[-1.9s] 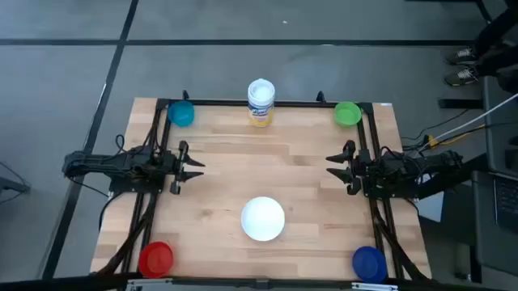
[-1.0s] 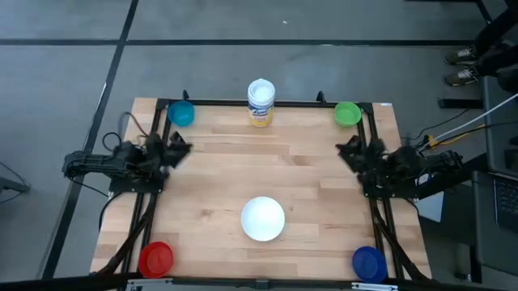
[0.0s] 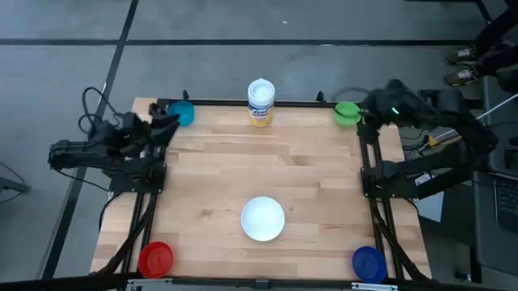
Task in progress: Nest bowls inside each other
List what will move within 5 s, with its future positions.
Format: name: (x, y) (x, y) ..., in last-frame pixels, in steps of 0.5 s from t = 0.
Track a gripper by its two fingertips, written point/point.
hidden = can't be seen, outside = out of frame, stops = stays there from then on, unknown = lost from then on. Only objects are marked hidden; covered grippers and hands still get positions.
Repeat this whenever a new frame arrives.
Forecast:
green bowl: (347, 114) (347, 114) (347, 114) (347, 114) (347, 114) (327, 124) (301, 159) (275, 193) (262, 217) stops
robot's left gripper: (184, 116)/(184, 123) (206, 119)/(206, 127) (207, 118)/(207, 125) (212, 119)/(212, 126) (211, 118)/(211, 125) (212, 120)/(212, 127) (210, 106)/(213, 112) (213, 112)/(214, 118) (212, 118)/(213, 125) stops
robot's right gripper: (359, 112)/(363, 106) (339, 123)/(342, 119) (339, 122)/(343, 118) (336, 123)/(340, 118) (337, 122)/(339, 120) (322, 136)/(322, 136) (289, 201)/(289, 201) (265, 218)/(265, 218) (262, 228)/(262, 228) stops

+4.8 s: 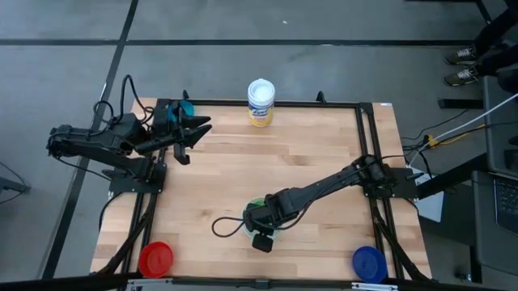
dark blue bowl: (369, 264) (369, 264) (369, 264) (369, 264) (369, 264) hidden hidden hidden (287, 225) (270, 219) (267, 219)
robot's left gripper: (211, 119)/(212, 125) (208, 120)/(209, 126) (208, 121)/(209, 128) (203, 125)/(202, 133) (200, 127)/(199, 134) (202, 131)/(201, 138) (203, 131)/(202, 138) (203, 128)/(202, 135) (208, 129)/(208, 135) stops
robot's right gripper: (261, 230)/(261, 230) (260, 235)/(261, 230) (263, 235)/(264, 229) (295, 242)/(297, 234) (338, 270)/(342, 264) (349, 269)/(355, 265) (354, 271)/(359, 267) (339, 262)/(339, 262) (277, 228)/(277, 228) (266, 234)/(266, 234) (262, 226)/(266, 219)

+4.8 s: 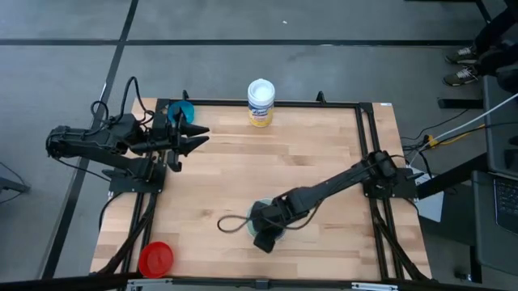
green bowl: (265, 221) (268, 218) (270, 214) (275, 213) (276, 212) (276, 211) (277, 211) (277, 211) hidden hidden hidden
dark blue bowl: (267, 219) hidden hidden (275, 204) hidden hidden hidden hidden hidden (276, 208) (275, 209)
large white bowl: (266, 221) (269, 217) (271, 213) (275, 210) stops
robot's right gripper: (261, 234)/(263, 229) (259, 226)/(263, 218) (267, 223)/(267, 223) (276, 216)/(276, 216) (274, 225)/(276, 220) (272, 219)/(275, 214) (277, 220)/(277, 220) (275, 217)/(276, 216) (271, 215)/(276, 207) (274, 217)/(274, 217) (268, 222)/(270, 218)

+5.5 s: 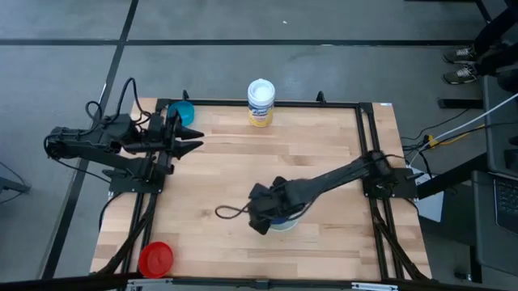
red bowl: (155, 259) (155, 259) (155, 259) (155, 259) (155, 259) (156, 259) (169, 256) (230, 236) (269, 205) (271, 206) (273, 208)
robot's left gripper: (204, 135)/(203, 142) (177, 130)/(175, 137) (175, 197)/(174, 203) (157, 237)/(156, 244) (166, 245)/(166, 252) (170, 243)/(169, 250) (169, 243)/(169, 246) (236, 212)/(236, 212) (263, 196)/(263, 196) (268, 200)/(268, 200) (269, 184)/(272, 189)
robot's right gripper: (260, 210)/(267, 200) (296, 186)/(299, 178) (331, 192)/(329, 186) (345, 203)/(338, 192) (362, 203)/(349, 188) stops

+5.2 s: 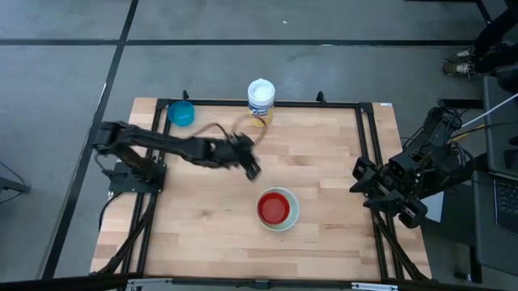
teal bowl: (180, 113) hidden (180, 113) (185, 113) (210, 133) (250, 178) (268, 196) (274, 203) (274, 208) stops
robot's left gripper: (255, 153)/(259, 158) (188, 124)/(192, 126) (184, 119)/(188, 123) (194, 115)/(198, 119) (217, 129)/(217, 129) (251, 201)/(251, 201) (267, 218)/(267, 218) (273, 216)/(273, 216) (274, 213)/(272, 221) (273, 220)/(271, 229) (272, 224)/(272, 225)
robot's right gripper: (364, 204)/(350, 191) (362, 205)/(349, 191) (359, 195)/(348, 182) (369, 182)/(356, 169) (369, 181)/(357, 167) (365, 187)/(354, 173) (366, 194)/(354, 178) (365, 199)/(353, 182) stops

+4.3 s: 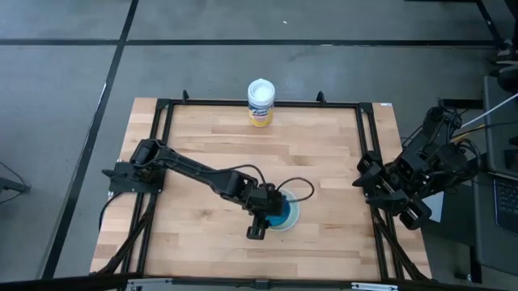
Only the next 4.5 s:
robot's left gripper: (274, 215)/(272, 225) (273, 219)/(271, 226) (272, 223)/(272, 223) (275, 218)/(274, 224) (263, 164)/(263, 169) (208, 131)/(208, 135) (205, 137)/(205, 141) (198, 139)/(198, 142) (201, 139)/(201, 142) (202, 141)/(203, 144)
robot's right gripper: (366, 201)/(354, 184) (366, 200)/(354, 185) (366, 200)/(353, 186) (360, 210)/(348, 193) (362, 193)/(354, 179) (371, 171)/(366, 159) (358, 167)/(357, 158) (357, 164)/(356, 158) (345, 167)/(345, 160) (344, 180)/(343, 172)

